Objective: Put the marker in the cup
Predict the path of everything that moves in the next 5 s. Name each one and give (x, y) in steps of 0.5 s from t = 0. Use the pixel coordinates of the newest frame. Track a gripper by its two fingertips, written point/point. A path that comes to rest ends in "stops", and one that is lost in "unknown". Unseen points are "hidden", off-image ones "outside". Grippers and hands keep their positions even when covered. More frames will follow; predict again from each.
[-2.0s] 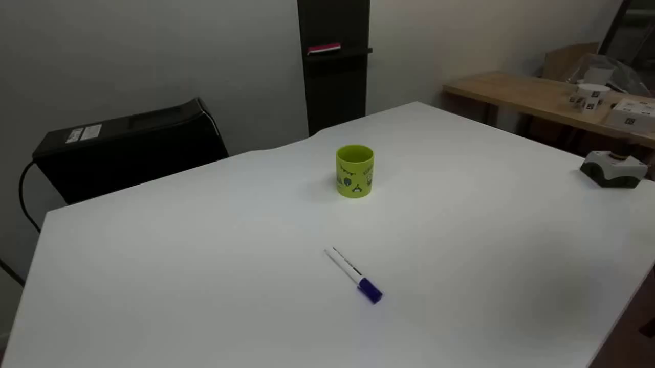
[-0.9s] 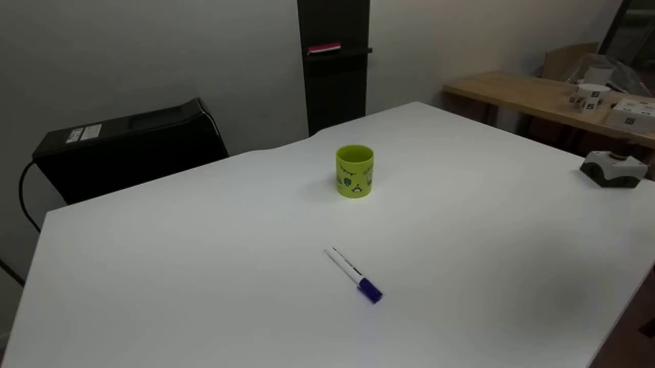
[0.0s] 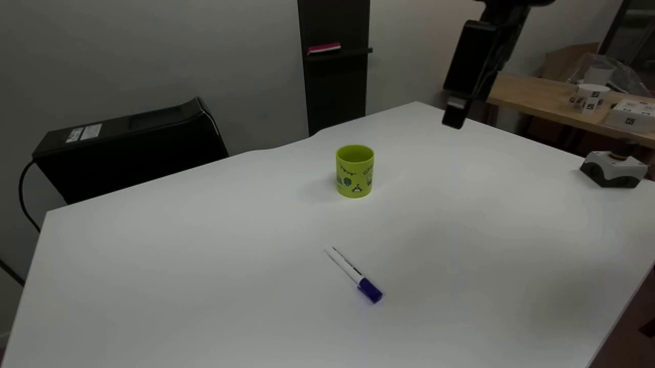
gripper: (473, 99)/(449, 123) (422, 117)/(379, 137) (412, 125)/(368, 145) (412, 125)/(368, 145) (410, 170)/(370, 196) (389, 206)/(350, 235) (375, 228)/(337, 259) (375, 237)/(339, 266) (377, 249)/(342, 278) (366, 264)/(344, 283) (360, 270)/(353, 276)

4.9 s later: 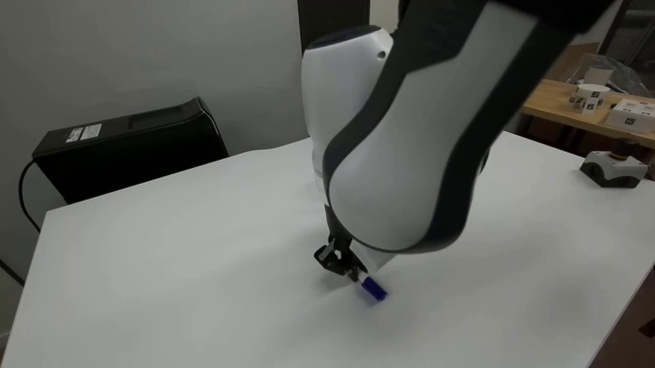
white marker with blue cap: (358, 273) (369, 233) (376, 177) (390, 156) (406, 129) (393, 125) (382, 130) (378, 136) (375, 143) (370, 148) (373, 151)
gripper: (359, 270)/(351, 276) (370, 233)/(362, 237) (379, 178)/(371, 181) (392, 159)/(384, 161) (408, 134)/(400, 135) (394, 132)/(386, 132) (383, 137)/(376, 137) (390, 139)/(383, 139) (376, 149)/(369, 149) (372, 154)/(365, 154) (375, 157)/(368, 157)

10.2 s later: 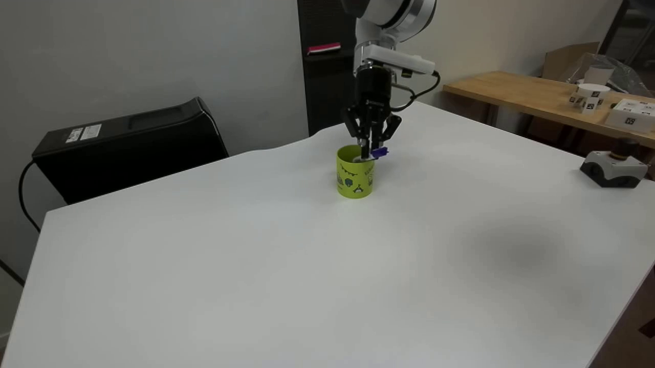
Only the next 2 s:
gripper: (373, 161)/(366, 160) (383, 160)/(357, 158) (380, 138)/(345, 136) (365, 121)/(330, 122) (360, 129)/(327, 134)

